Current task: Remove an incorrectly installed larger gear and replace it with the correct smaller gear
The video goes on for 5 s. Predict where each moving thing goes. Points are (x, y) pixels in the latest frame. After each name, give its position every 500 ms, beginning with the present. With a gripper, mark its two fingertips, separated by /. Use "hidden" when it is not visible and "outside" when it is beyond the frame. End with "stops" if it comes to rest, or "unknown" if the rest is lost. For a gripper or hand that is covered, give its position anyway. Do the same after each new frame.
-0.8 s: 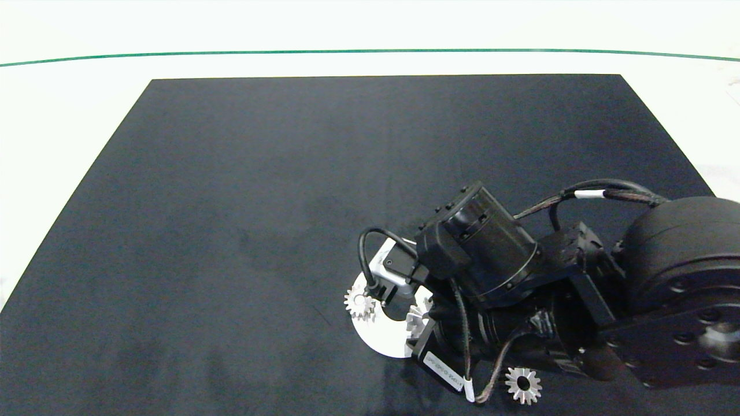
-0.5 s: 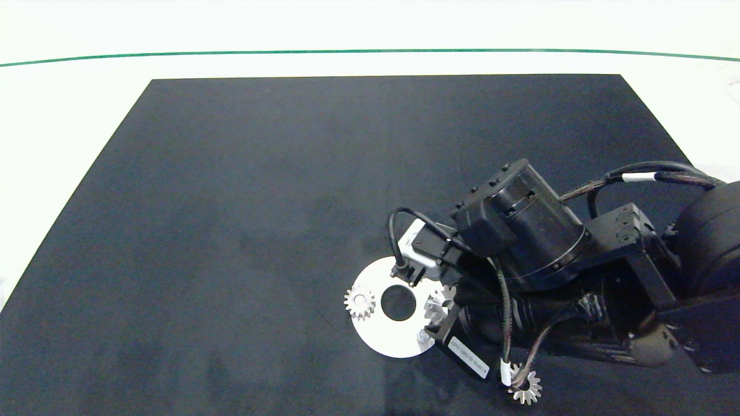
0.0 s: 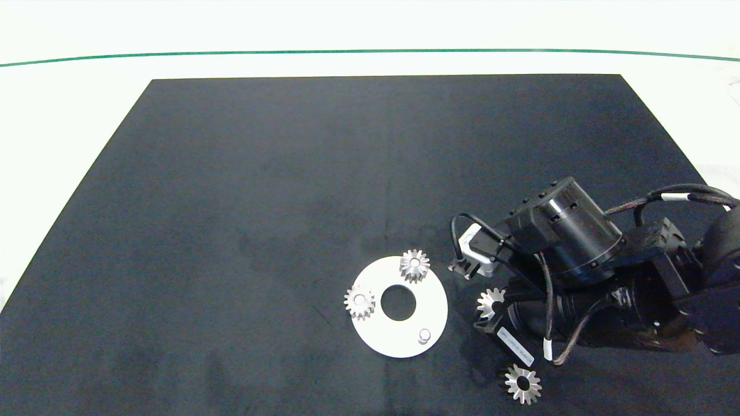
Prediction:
smaller silver gear: (523, 385) (523, 385) (523, 385) (523, 385) (523, 385) (523, 385) (521, 382) (521, 380) (511, 372) (466, 341) (432, 326)
robot's right gripper: (478, 325)/(504, 289) (474, 343)/(513, 288) (508, 398)/(543, 319) outside/(545, 344) (498, 412)/(526, 353) (503, 405)/(526, 360) (509, 390)/(527, 359) (505, 384)/(517, 363) (509, 379)/(516, 365) (471, 331)/(480, 317) (418, 325)/(426, 312)

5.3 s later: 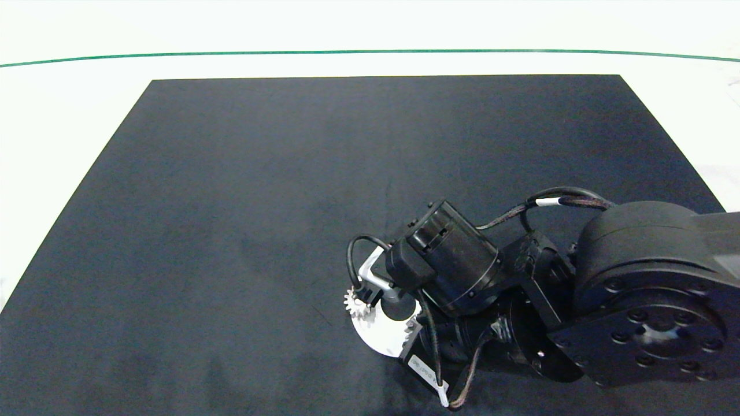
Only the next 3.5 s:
robot's right gripper: (414, 332)/(422, 319) (417, 334)/(424, 321) (418, 332)/(426, 319) (401, 361)/(441, 294) (418, 336)/(465, 273) (557, 266)/(633, 213) outside outside

